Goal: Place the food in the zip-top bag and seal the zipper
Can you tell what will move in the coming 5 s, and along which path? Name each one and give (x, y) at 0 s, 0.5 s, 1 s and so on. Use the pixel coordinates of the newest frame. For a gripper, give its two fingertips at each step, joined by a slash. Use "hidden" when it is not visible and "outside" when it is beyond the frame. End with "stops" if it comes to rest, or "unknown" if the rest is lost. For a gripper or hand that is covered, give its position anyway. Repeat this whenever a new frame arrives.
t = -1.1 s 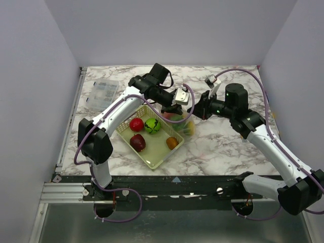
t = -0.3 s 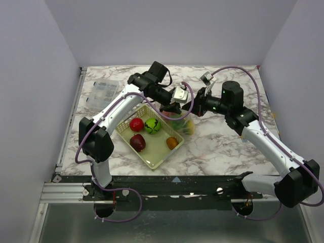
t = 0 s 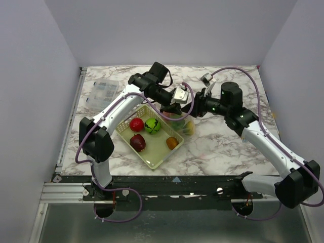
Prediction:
robot's left gripper: (182, 114)/(182, 114) (183, 113)/(183, 114) (183, 113)/(183, 114) (183, 113)/(183, 114) (187, 112)/(185, 118) (188, 116)/(187, 117) (188, 115)/(188, 116) (190, 110)/(190, 111) (185, 105)/(185, 106) (185, 109)/(185, 110) (184, 108)/(184, 109)
robot's right gripper: (182, 109)/(184, 107) (188, 112)/(191, 110) (185, 111)/(186, 110) (186, 112)/(186, 112) (187, 116)/(187, 116) (188, 116)/(188, 116) (187, 116)/(187, 116) (198, 111)/(198, 111) (199, 113)/(204, 112) (184, 112)/(187, 110) (186, 109)/(186, 109)

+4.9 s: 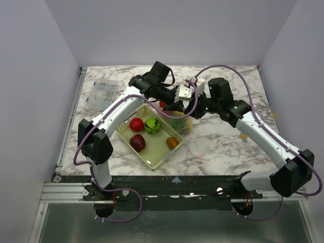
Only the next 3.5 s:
clear zip-top bag with toy food: (178, 118) (179, 114) (192, 115) (201, 115) (207, 113) (230, 110) (236, 110) (236, 110)
robot's left gripper: (184, 110)/(184, 111) (188, 103)/(188, 104) (183, 99)/(183, 100) (176, 98)/(177, 99) (166, 83)/(177, 97) (145, 84)/(162, 97) (152, 91)/(167, 105) (137, 77)/(156, 87)
robot's right gripper: (184, 112)/(184, 112) (197, 105)/(197, 105) (214, 101)/(214, 101) (227, 105)/(227, 105) (231, 107)/(231, 107) (257, 122)/(257, 122) (258, 122)/(265, 128) (225, 89)/(243, 96)

